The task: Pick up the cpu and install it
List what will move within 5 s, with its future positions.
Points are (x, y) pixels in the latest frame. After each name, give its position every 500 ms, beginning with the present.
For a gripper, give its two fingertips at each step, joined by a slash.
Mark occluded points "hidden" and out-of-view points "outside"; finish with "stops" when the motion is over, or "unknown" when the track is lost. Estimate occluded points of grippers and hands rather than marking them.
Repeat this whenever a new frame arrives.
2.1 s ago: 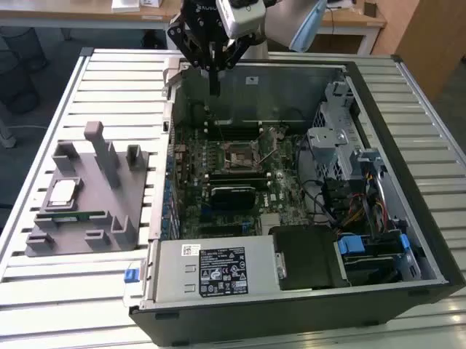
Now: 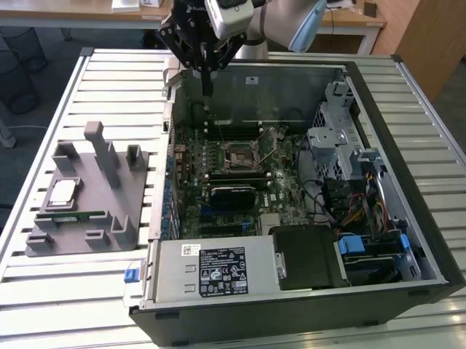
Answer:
black robot gripper: (205, 96)/(210, 96) (202, 97)/(207, 97) (199, 97)/(204, 97) (195, 97)/(201, 97) (190, 97)/(196, 97) (184, 97)/(190, 97) (178, 97)/(184, 97) (172, 98)/(178, 98) (166, 98)/(172, 98) (159, 99)/(165, 99) (152, 100)/(158, 100)

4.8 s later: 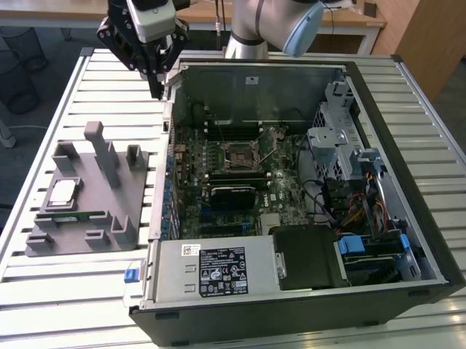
black robot gripper: (154, 99)/(160, 99) (149, 101)/(155, 101) (142, 103)/(148, 103) (133, 104)/(139, 104) (122, 106)/(128, 106) (110, 107)/(115, 107) (96, 109)/(102, 109) (82, 111)/(89, 111) (67, 113)/(74, 113) (53, 114)/(59, 113) (39, 114)/(45, 113)

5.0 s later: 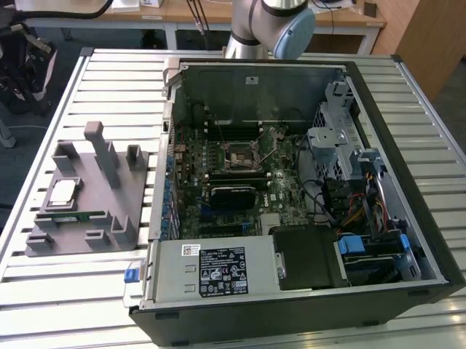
black robot gripper: (39, 114)/(45, 113) (23, 115)/(31, 115) (10, 117)/(17, 116) (3, 117)/(8, 117) (0, 118)/(5, 118) (0, 120)/(6, 120) (0, 121)/(7, 121) (0, 122)/(7, 122) (0, 122)/(8, 122) (0, 123)/(10, 123) (0, 127)/(15, 127)

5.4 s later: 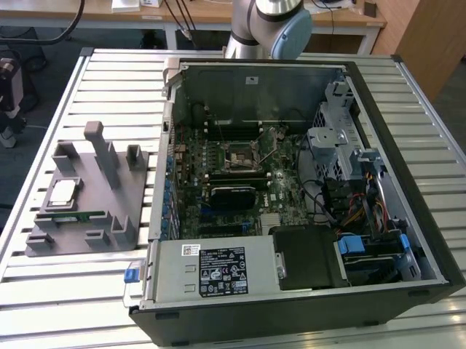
black robot gripper: (0, 129)/(20, 129) (0, 134)/(29, 134) (1, 138)/(34, 138) (4, 142)/(39, 142) (7, 146)/(42, 146) (9, 150)/(45, 150) (11, 155)/(47, 154) (13, 159)/(50, 158) (16, 163)/(53, 162) (20, 167)/(56, 166) (23, 171)/(59, 170)

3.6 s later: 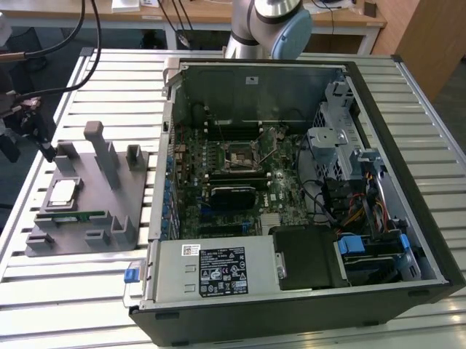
black robot gripper: (14, 160)/(51, 159) (17, 164)/(54, 163) (20, 168)/(57, 167) (23, 171)/(59, 171) (26, 175)/(62, 174) (28, 177)/(63, 176) (31, 180)/(65, 179) (34, 183)/(68, 182) (36, 186)/(70, 185) (40, 189)/(73, 189) (42, 192)/(75, 191)

